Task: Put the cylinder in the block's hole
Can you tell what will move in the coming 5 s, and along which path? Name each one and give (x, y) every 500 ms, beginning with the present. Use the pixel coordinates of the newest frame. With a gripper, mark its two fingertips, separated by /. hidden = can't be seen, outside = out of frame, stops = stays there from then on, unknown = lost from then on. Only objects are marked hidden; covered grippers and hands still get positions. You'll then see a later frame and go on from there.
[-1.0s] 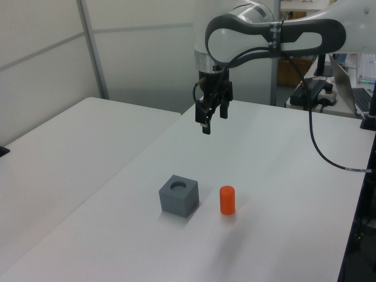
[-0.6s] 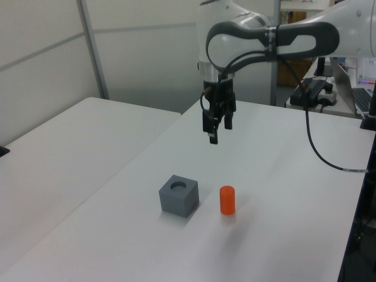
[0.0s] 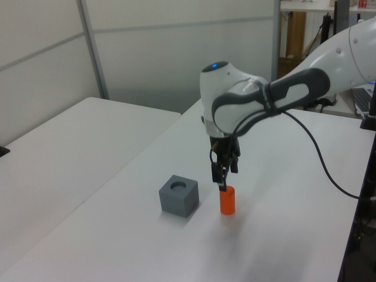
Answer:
orange cylinder: (227, 200) (227, 200) (227, 197) (216, 171) (192, 166) (181, 172) (180, 176) (179, 179) stops
gripper: (234, 172)/(223, 189) (236, 184)/(227, 202) (234, 192)/(229, 202) (224, 161)/(218, 170) (197, 159)/(191, 169) (188, 164)/(182, 174) (186, 167)/(181, 177) (187, 172)/(181, 182) (188, 163)/(176, 180) (206, 132)/(191, 148) (228, 126)/(214, 143)

